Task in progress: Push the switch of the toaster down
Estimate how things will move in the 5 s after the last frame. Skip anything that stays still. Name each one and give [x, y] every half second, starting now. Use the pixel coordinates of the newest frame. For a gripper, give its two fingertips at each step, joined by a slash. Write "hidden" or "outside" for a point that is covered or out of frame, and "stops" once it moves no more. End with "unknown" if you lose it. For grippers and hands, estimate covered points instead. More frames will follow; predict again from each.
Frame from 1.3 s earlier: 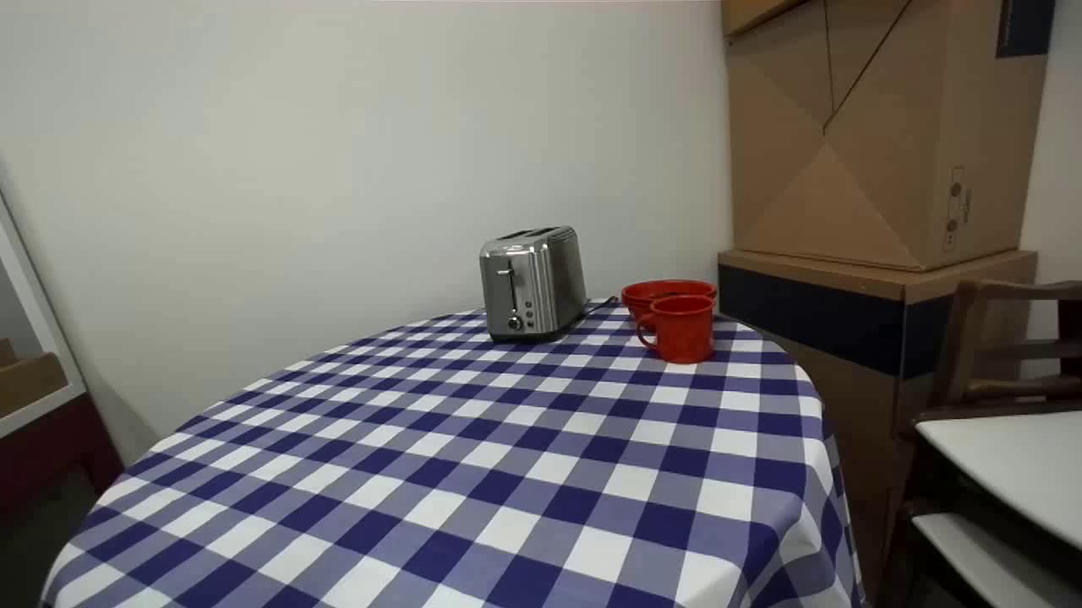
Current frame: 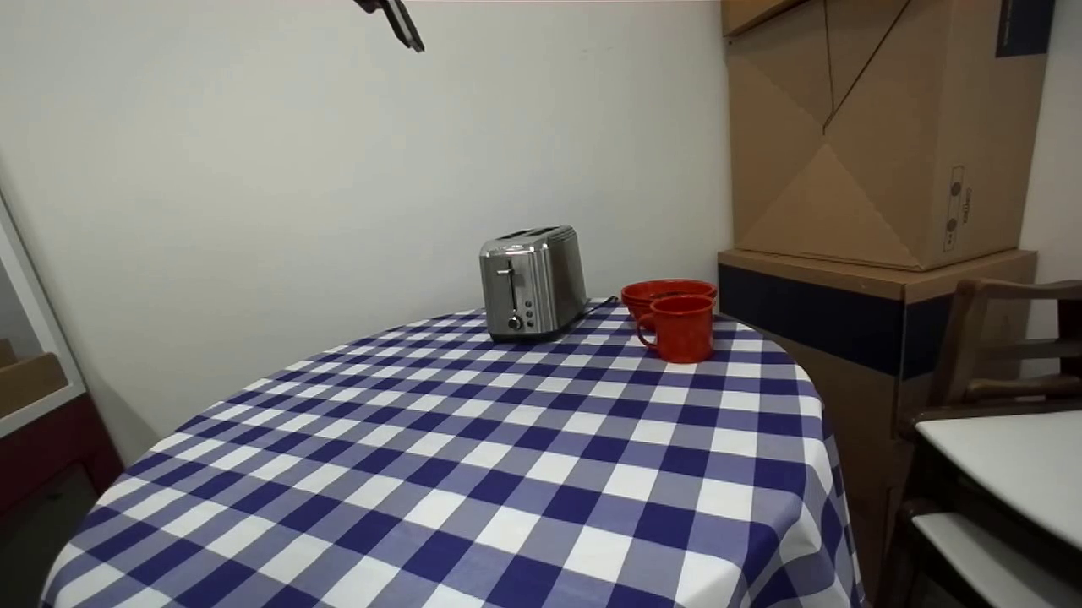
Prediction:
black toaster lever: [504, 272] [504, 272] [504, 272] [504, 272] [504, 272] [504, 272] [504, 272] [504, 274] [506, 284] [510, 307] [511, 309]
gripper: outside/[429, 48] [534, 58]/[465, 102] [520, 103]/[460, 137] [513, 142]/[460, 171] [511, 184]/[471, 205] [498, 218]/[489, 223] [504, 244]/[503, 245] [508, 259]/[507, 259] [509, 276]/[508, 276] [513, 302]/[513, 302] [513, 304]/[512, 304]

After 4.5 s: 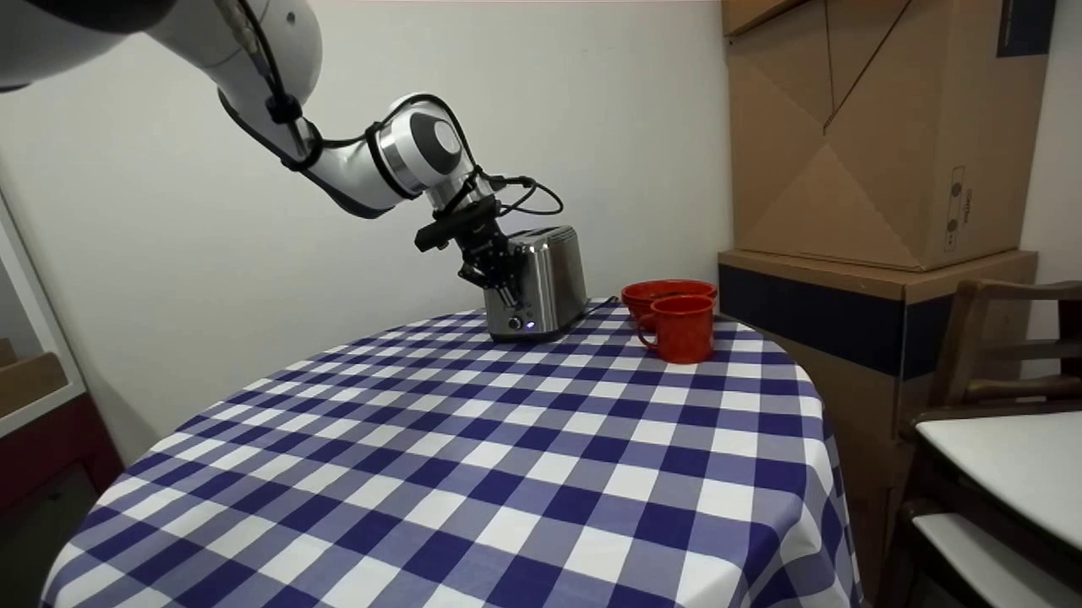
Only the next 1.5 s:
gripper: [514, 303]/[513, 303] [512, 304]/[512, 305] [502, 294]/[479, 301] [500, 201]/[445, 219]

